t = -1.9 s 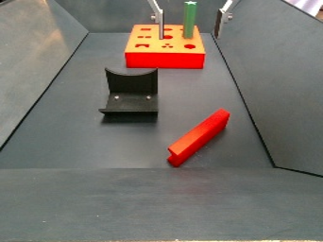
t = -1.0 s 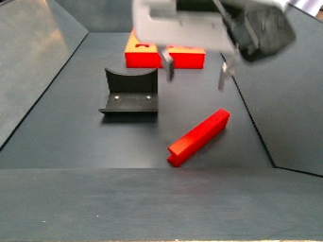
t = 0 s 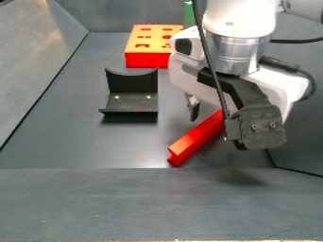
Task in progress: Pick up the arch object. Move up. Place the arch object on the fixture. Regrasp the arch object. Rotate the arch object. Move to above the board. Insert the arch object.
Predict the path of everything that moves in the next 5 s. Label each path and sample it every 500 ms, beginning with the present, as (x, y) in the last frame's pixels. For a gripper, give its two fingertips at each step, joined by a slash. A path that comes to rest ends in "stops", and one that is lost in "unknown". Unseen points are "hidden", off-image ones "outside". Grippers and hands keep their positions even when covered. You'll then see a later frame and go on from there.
red arch-shaped peg: (199, 137) (201, 138) (202, 140) (203, 139) (204, 137) (207, 128) (210, 113) (213, 99) (207, 66) (200, 33) (192, 8)
gripper: (195, 120)/(232, 139) (203, 124)/(238, 144) (209, 128)/(231, 140) (212, 127)/(227, 136) (211, 125)/(227, 133) (213, 115)/(229, 123) (215, 102)/(232, 111) (219, 85)/(237, 94) (225, 63)/(246, 71) (214, 32)/(236, 39) outside/(202, 2)

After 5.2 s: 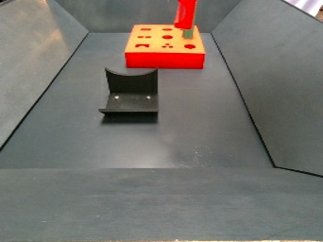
red arch-shaped peg: (189, 0) (175, 9) (154, 22) (139, 32) (133, 35) (133, 52) (133, 70) (133, 74) stops
gripper: outside outside (143, 16)/(161, 17) (129, 16)/(147, 16) (124, 14)/(142, 13) (125, 22)/(142, 21) (126, 49)/(142, 49) (120, 57)/(148, 57) (112, 37)/(150, 38) (108, 9)/(149, 10) outside

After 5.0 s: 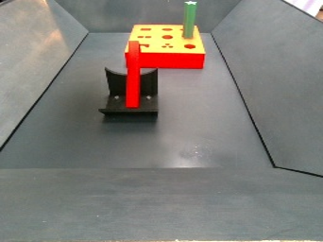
red arch-shaped peg: (133, 74) (133, 74) (133, 74) (133, 74) (133, 74) (133, 74) (133, 74) (133, 74) (134, 73) (134, 72) (152, 56)
gripper: outside outside outside outside outside outside outside (109, 25)/(149, 22) (113, 54)/(149, 51) (125, 65)/(141, 63) (137, 50)/(154, 48)

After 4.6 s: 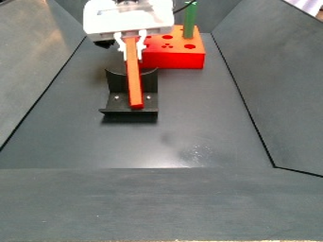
red arch-shaped peg: (134, 72) (156, 51) (179, 30) (210, 15) (215, 16) (210, 20) (207, 22) (204, 32) (200, 57) (198, 71) (199, 72)
gripper: (126, 63)/(142, 62) (140, 45)/(158, 43) (161, 13)/(182, 12) outside outside outside outside (196, 9)/(216, 9) (190, 43)/(209, 42) (177, 58)/(215, 58) (179, 32)/(221, 32)

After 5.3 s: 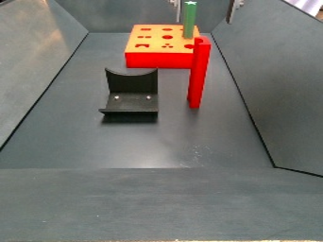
red arch-shaped peg: (199, 72) (199, 72) (199, 72) (199, 72) (199, 72) (199, 71) (198, 70) (203, 57) (211, 26) (217, 0) (211, 0)
gripper: (180, 20)/(224, 22) (182, 19)/(225, 26) (185, 17)/(222, 28) (190, 16)/(217, 30) (197, 15)/(210, 30) (199, 24)/(207, 40) (195, 50)/(202, 68) (201, 44)/(203, 51) (209, 10)/(213, 15) outside outside

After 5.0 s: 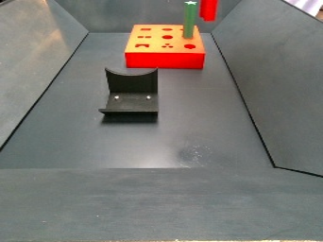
red arch-shaped peg: (211, 0) hidden hidden hidden hidden hidden (164, 0) (155, 8) (146, 15) (142, 19) (141, 28)
gripper: outside outside outside outside outside outside outside outside (137, 3)/(151, 3) (132, 7)/(146, 7) (134, 22)/(147, 22)

